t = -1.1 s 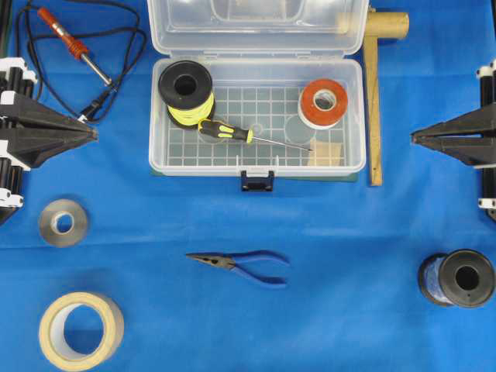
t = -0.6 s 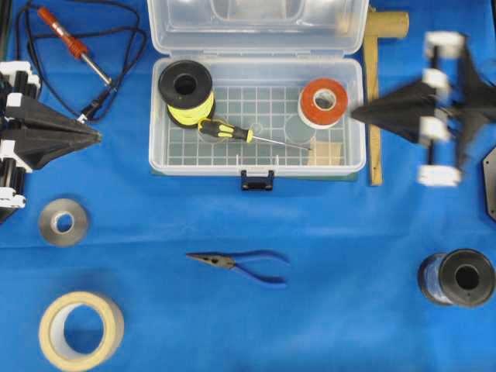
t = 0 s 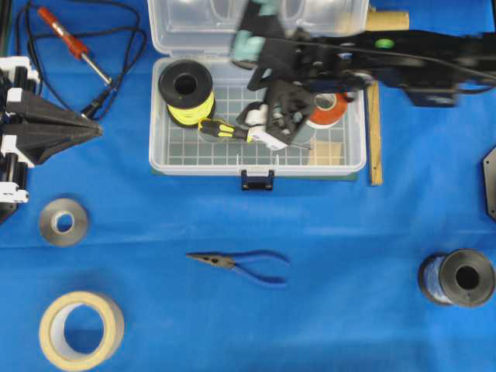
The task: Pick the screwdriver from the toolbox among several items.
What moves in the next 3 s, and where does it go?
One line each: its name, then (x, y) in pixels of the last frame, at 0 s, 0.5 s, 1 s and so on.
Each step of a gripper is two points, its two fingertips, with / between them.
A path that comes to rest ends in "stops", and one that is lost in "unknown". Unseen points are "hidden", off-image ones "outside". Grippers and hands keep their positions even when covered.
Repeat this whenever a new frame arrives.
yellow and black screwdriver: (248, 136) (248, 136) (254, 122) (258, 118) (253, 161) (249, 203) (245, 237)
right gripper: (242, 119)/(250, 137) (229, 122)/(225, 139) (234, 112)/(231, 128) (238, 112)/(235, 126) (235, 154)/(231, 168) (232, 195)/(228, 210) (229, 229)/(225, 243)

